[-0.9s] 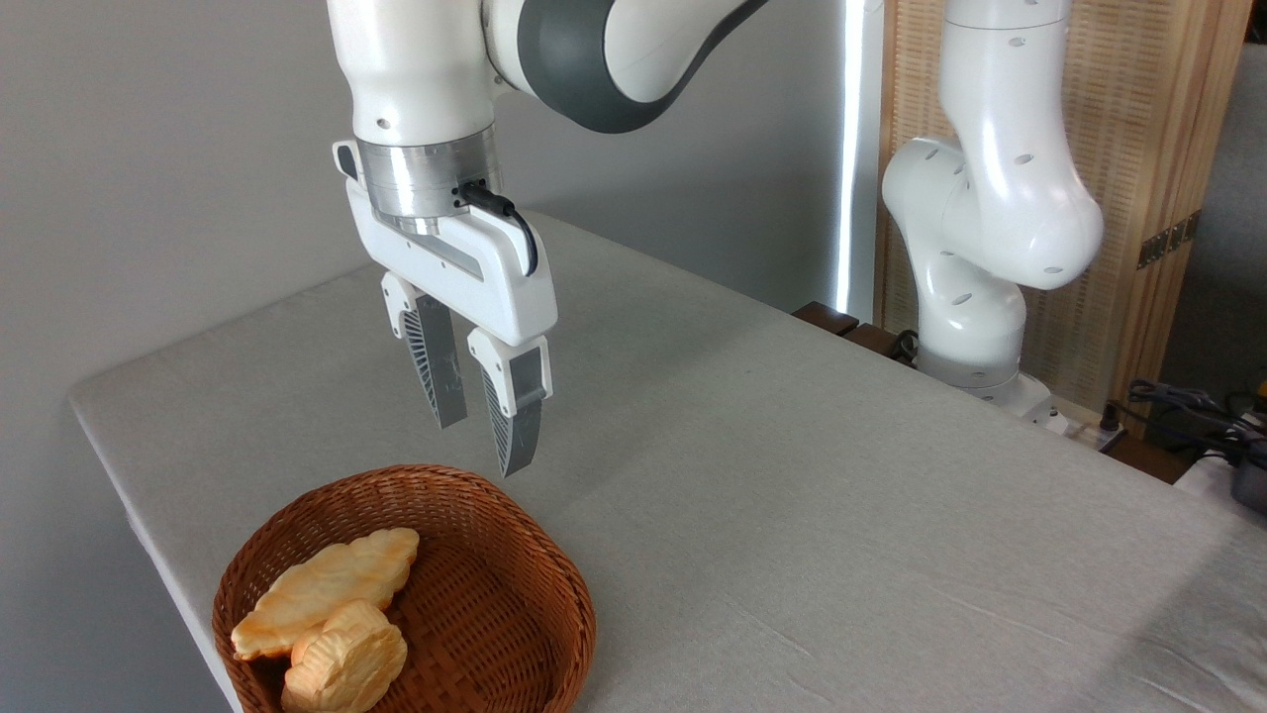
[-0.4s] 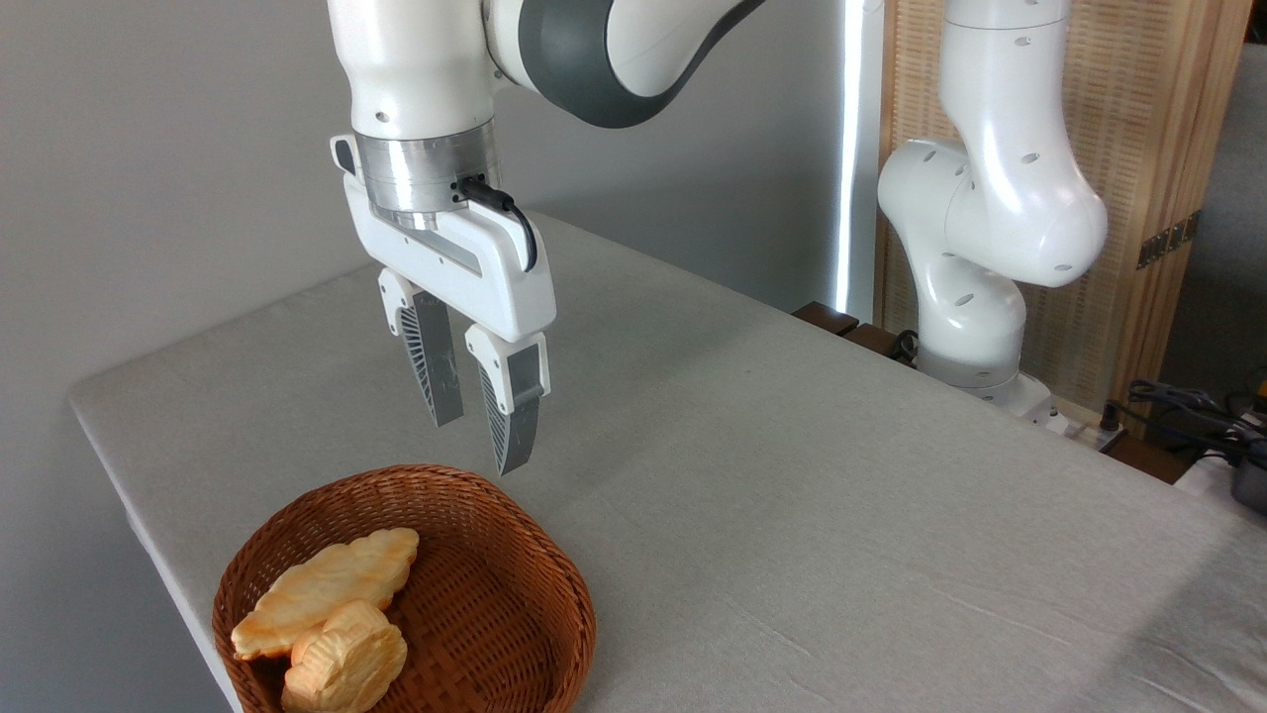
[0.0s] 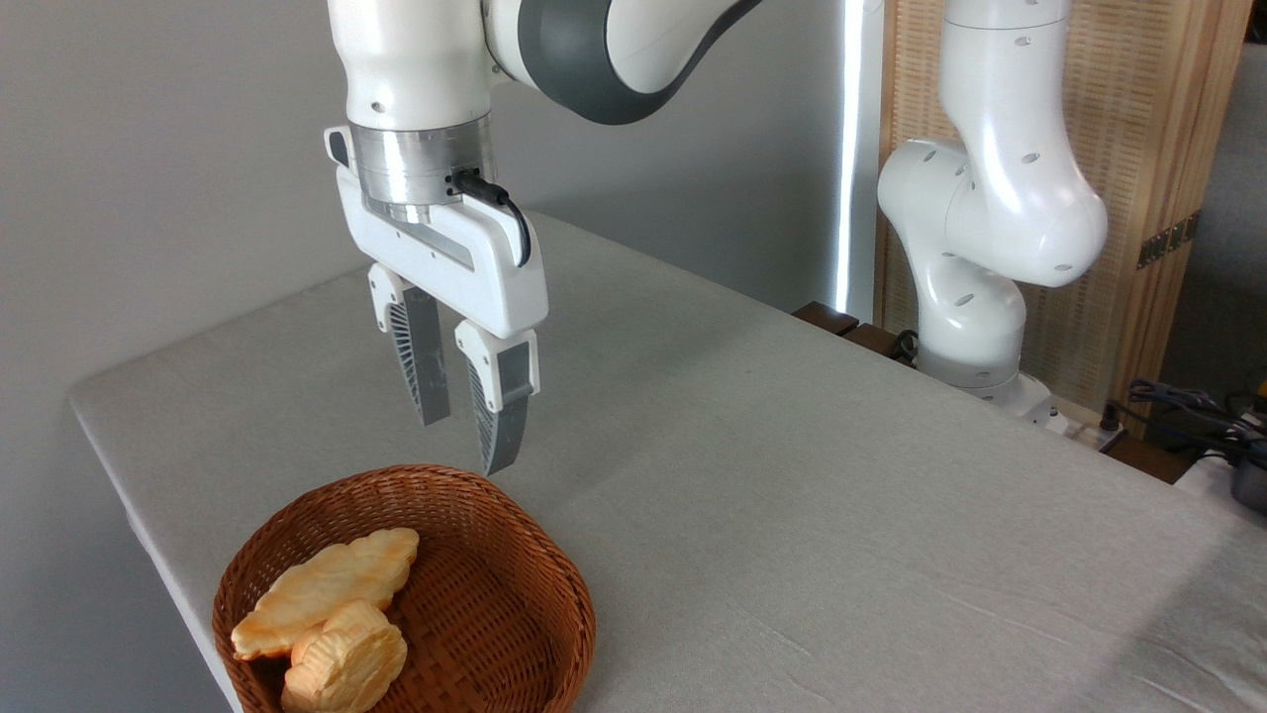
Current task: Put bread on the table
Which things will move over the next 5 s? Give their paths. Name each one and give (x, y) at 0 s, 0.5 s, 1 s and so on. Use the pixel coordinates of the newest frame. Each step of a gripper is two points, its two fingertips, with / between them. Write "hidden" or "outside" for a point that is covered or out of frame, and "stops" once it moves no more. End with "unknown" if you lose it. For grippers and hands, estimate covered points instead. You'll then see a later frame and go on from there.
small golden croissant: (344, 664) (344, 664) (344, 664) (344, 664) (344, 664) (346, 667) (344, 665) (422, 579) (500, 493) (574, 458) (616, 485)
robot gripper: (432, 422)/(491, 473) (358, 479)/(418, 531) (311, 549)/(368, 610) (315, 601)/(368, 660) (317, 632)/(366, 685) (323, 632)/(360, 679) (323, 632)/(354, 669) (399, 548)/(434, 582) (475, 464)/(513, 494) (549, 429)/(590, 456) (588, 449)/(633, 479)

